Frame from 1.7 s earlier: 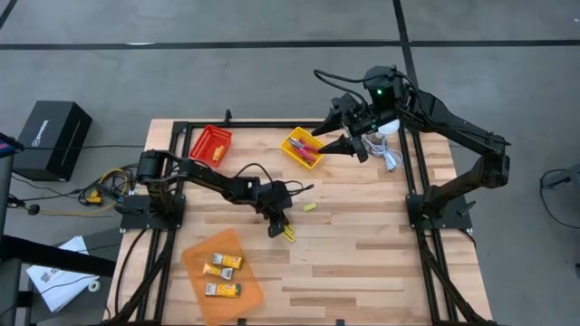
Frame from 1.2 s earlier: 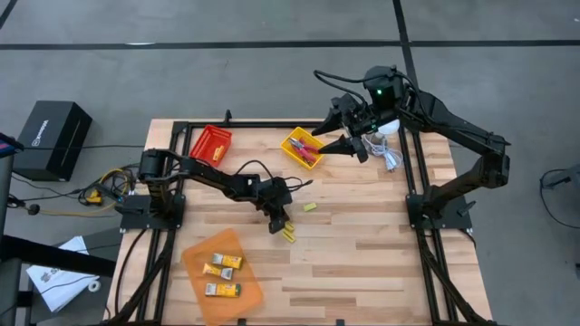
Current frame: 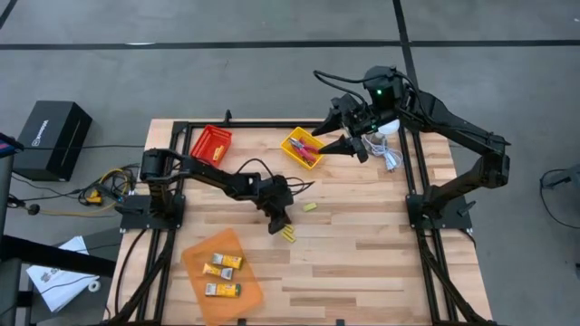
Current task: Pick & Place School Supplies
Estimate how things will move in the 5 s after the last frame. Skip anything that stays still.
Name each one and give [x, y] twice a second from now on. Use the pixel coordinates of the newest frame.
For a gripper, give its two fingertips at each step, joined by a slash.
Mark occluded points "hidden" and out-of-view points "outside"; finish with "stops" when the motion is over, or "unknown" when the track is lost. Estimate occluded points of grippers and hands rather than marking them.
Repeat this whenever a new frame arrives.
robot's left gripper: [290, 224]/[290, 224] [288, 225]/[288, 225] [289, 218]/[289, 218] [286, 227]/[286, 227] [285, 225]/[285, 225] [283, 219]/[283, 219] [284, 204]/[284, 204] [289, 204]/[289, 209] [281, 215]/[285, 227] [284, 221]/[287, 232] [287, 219]/[291, 230]
robot's right gripper: [318, 152]/[312, 136] [318, 147]/[313, 131] [319, 145]/[314, 130] [319, 145]/[314, 130] [319, 145]/[314, 130] [319, 146]/[314, 130] [319, 145]/[314, 130] [319, 136]/[314, 121] stops

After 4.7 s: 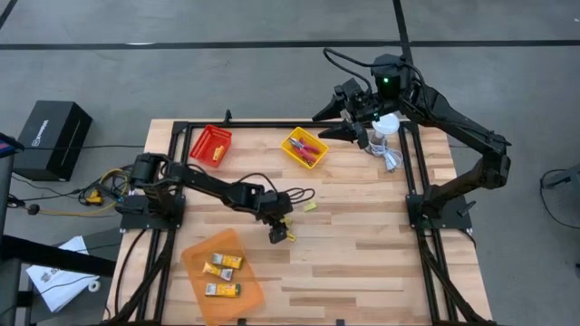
yellow clothespin: [285, 221] [285, 221] [285, 221] [285, 222] [285, 222] [285, 222] hidden hidden hidden hidden [210, 149]
robot's left gripper: [284, 219]/[287, 230] [287, 219]/[291, 230] [287, 218]/[290, 230] [284, 211]/[287, 222] [282, 217]/[285, 228] [282, 218]/[286, 228] [287, 218]/[287, 219] [278, 153]/[279, 153] [222, 135]/[223, 136] [214, 143]/[216, 143] [213, 142]/[221, 142]
robot's right gripper: [318, 135]/[313, 121] [319, 137]/[313, 122] [319, 137]/[313, 122] [319, 137]/[313, 122] [319, 137]/[313, 122] [319, 137]/[313, 122] [319, 136]/[313, 121] [318, 130]/[311, 114] [317, 129]/[311, 113] [315, 125]/[310, 109] [315, 123]/[310, 108]

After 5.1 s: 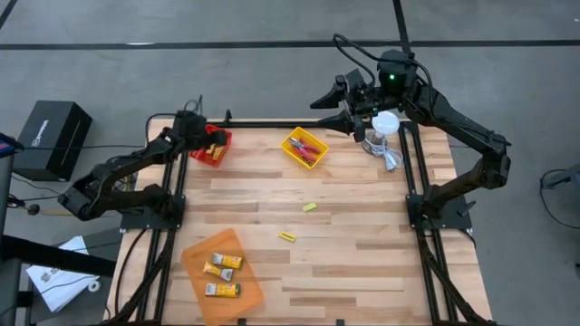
robot's left gripper: [223, 138]/[229, 137] [274, 187]/[274, 192] [285, 228]/[285, 229] [287, 233]/[287, 233] [286, 234]/[286, 234] [286, 232]/[286, 232] [287, 221]/[287, 221] [289, 236]/[289, 236] [289, 232]/[289, 232] [287, 227]/[287, 227] [289, 214]/[289, 215]

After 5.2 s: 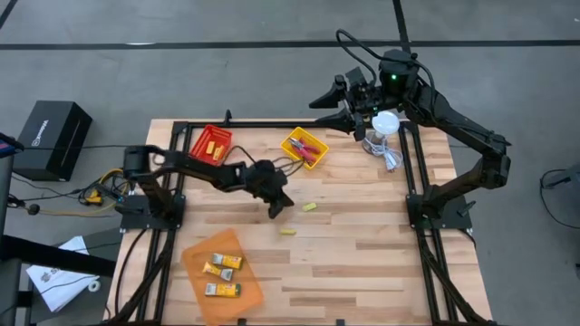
yellow clothespin: [288, 232] [288, 232] [288, 232] [288, 232] [287, 229] [286, 227] hidden hidden [216, 139] hidden hidden
robot's left gripper: [293, 204]/[293, 205] [284, 217]/[284, 231] [281, 223]/[282, 237] [290, 227]/[290, 241] [289, 228]/[290, 241] [287, 229]/[287, 231] [291, 174]/[291, 176] [232, 129]/[233, 129] [215, 140]/[217, 141] [219, 136]/[226, 137] [249, 138]/[250, 140]
robot's right gripper: [314, 122]/[309, 107] [315, 124]/[310, 109] [315, 124]/[310, 109] [315, 126]/[309, 111] [315, 126]/[309, 111] [315, 126]/[309, 111] [315, 124]/[309, 109] [315, 122]/[309, 106] [315, 121]/[309, 105] [315, 120]/[309, 105] [319, 145]/[316, 136]

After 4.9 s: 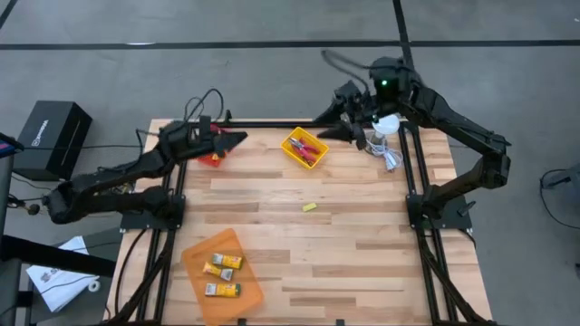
robot's left gripper: [246, 132]/[247, 134] [258, 161]/[259, 163] [262, 164]/[264, 167] [265, 170]/[266, 175] [265, 173]/[266, 178] stops
robot's right gripper: [316, 136]/[312, 124] [325, 187]/[325, 187] [308, 196]/[308, 196] [302, 206]/[302, 206] [308, 206]/[308, 206] [310, 204]/[310, 204] [311, 203]/[311, 203] [312, 205]/[312, 205] [307, 211]/[307, 211] [307, 215]/[307, 215] [305, 200]/[305, 200]

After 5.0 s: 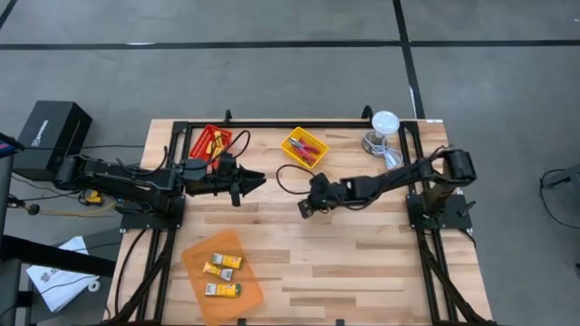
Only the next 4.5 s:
robot's left gripper: [265, 175]/[266, 180] [265, 175]/[266, 180] [265, 175]/[266, 180] [265, 175]/[266, 180] [265, 175]/[266, 180] [265, 175]/[266, 180] [264, 179]/[265, 184] [264, 177]/[265, 182] [273, 191]/[274, 195] [272, 184]/[273, 187]
robot's right gripper: [305, 200]/[305, 200] [305, 206]/[305, 206] [306, 206]/[306, 206] [305, 210]/[305, 210] [307, 214]/[307, 214] [308, 218]/[308, 218] [309, 228]/[309, 228] [311, 214]/[311, 214] [305, 216]/[305, 215] [324, 211]/[325, 202]

